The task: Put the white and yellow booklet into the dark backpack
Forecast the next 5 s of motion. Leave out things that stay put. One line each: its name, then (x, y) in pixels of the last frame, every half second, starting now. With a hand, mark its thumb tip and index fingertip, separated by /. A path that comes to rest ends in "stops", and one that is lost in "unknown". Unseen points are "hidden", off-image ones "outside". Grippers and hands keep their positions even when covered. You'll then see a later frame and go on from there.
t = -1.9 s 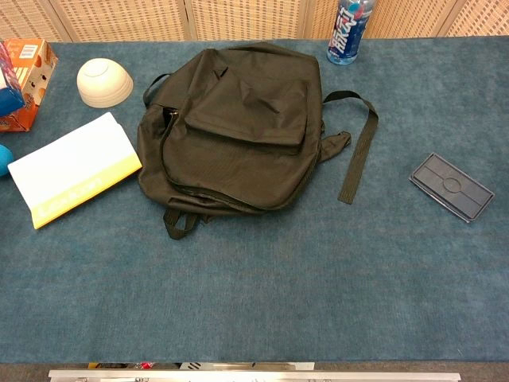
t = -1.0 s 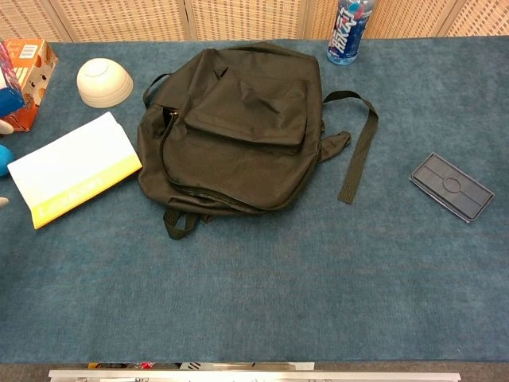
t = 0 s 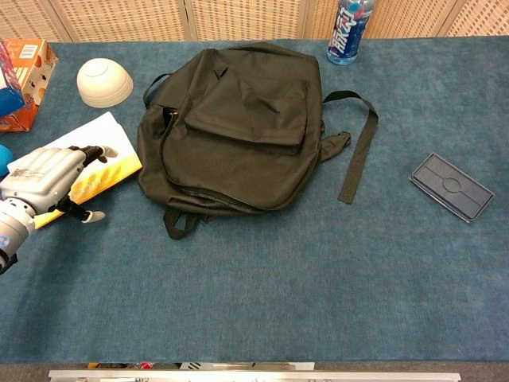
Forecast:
white and yellow booklet: (76, 169) (76, 171) (68, 166) (56, 161) (56, 149) (54, 143) (52, 138) (52, 131) (49, 114) (57, 116) (66, 119)
left robot hand: (103, 215)/(116, 154) (97, 207)/(104, 150) (84, 197)/(88, 150) (60, 193)/(61, 162) (52, 174)/(49, 157) (47, 165)/(41, 154) (44, 156)/(40, 147) (35, 135)/(30, 125) (15, 127)/(11, 115) (20, 137)/(17, 125) (30, 144)/(27, 132)
right robot hand: outside outside outside outside outside outside outside (461, 141)/(446, 64) (374, 157)/(348, 92) (297, 196)/(267, 142) (251, 213)/(222, 165)

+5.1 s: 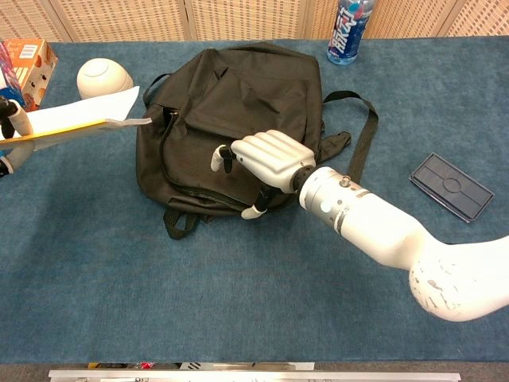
white and yellow booklet: (68, 119) (67, 118) (68, 115) (76, 116) (103, 117) (143, 123) (177, 128) (191, 135) (209, 135) (227, 130) (223, 125)
dark backpack: (231, 131) (231, 131) (231, 131) (230, 130) (227, 127) (223, 122) (218, 119) (215, 115) (213, 113) (213, 112) (203, 111)
left robot hand: (33, 145)/(29, 134) (29, 142)/(24, 132) (29, 139)/(26, 129) (34, 141)/(31, 131) (68, 140)/(66, 131) (112, 144)/(109, 135) (144, 145)/(143, 136) (153, 152)/(151, 143) (173, 151)/(173, 143) (195, 147)/(194, 138) (204, 148)/(202, 139)
right robot hand: (243, 215)/(215, 168) (245, 186)/(225, 148) (235, 149)/(216, 138) (230, 99)/(223, 86) (216, 57)/(206, 43) (201, 45)/(192, 31) (186, 42)/(181, 27) (178, 36)/(175, 22) (181, 27)/(179, 14) (183, 25)/(181, 14) (178, 22)/(177, 10)

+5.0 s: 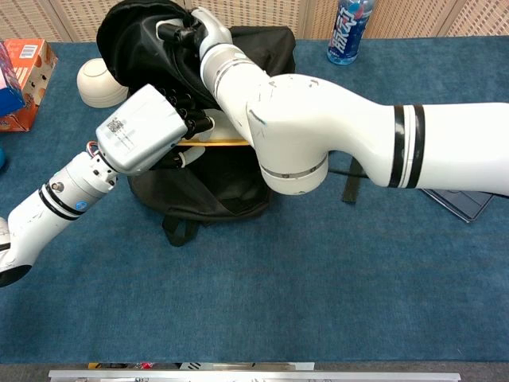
white and yellow booklet: (223, 125) (210, 120) (214, 122) (216, 127) (215, 128) (206, 132) (197, 133) (202, 134) (199, 136) (193, 143) (192, 147)
dark backpack: (203, 111) (193, 112) (191, 114) (190, 112) (188, 112) (188, 114) (186, 117) (191, 118) (194, 121) (197, 126) (200, 133)
left robot hand: (204, 148)/(202, 139) (191, 146)/(191, 137) (197, 147)/(196, 139) (200, 153)/(199, 145) (198, 150)/(198, 138) (185, 158)/(192, 127) (161, 160)/(176, 111) (162, 151)/(178, 103) (156, 151)/(173, 97) (127, 159)/(147, 98) (90, 159)/(106, 94)
right robot hand: (178, 22)/(177, 10) (180, 6)/(181, 1) (170, 13)/(173, 5) (166, 16)/(170, 8) (160, 25)/(164, 17) (160, 25)/(165, 17) (164, 21)/(169, 13) (166, 22)/(171, 13) (169, 27)/(174, 19) (175, 38)/(179, 28) (182, 68)/(180, 56)

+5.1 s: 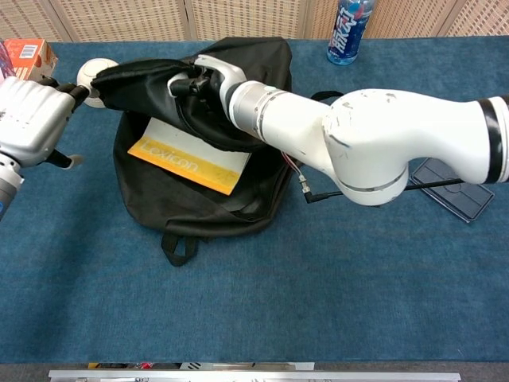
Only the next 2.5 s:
dark backpack: (201, 135) (207, 142) (210, 144) (216, 145) stops
left robot hand: (82, 159)/(97, 93) (64, 158)/(76, 86) (59, 154)/(70, 80) (53, 147)/(63, 72) (45, 145)/(50, 67) (14, 143)/(10, 62)
right robot hand: (183, 75)/(180, 62) (150, 122)/(156, 68) (158, 114)/(161, 53) (169, 112)/(169, 47) (282, 111)/(272, 44) (414, 131)/(403, 81)

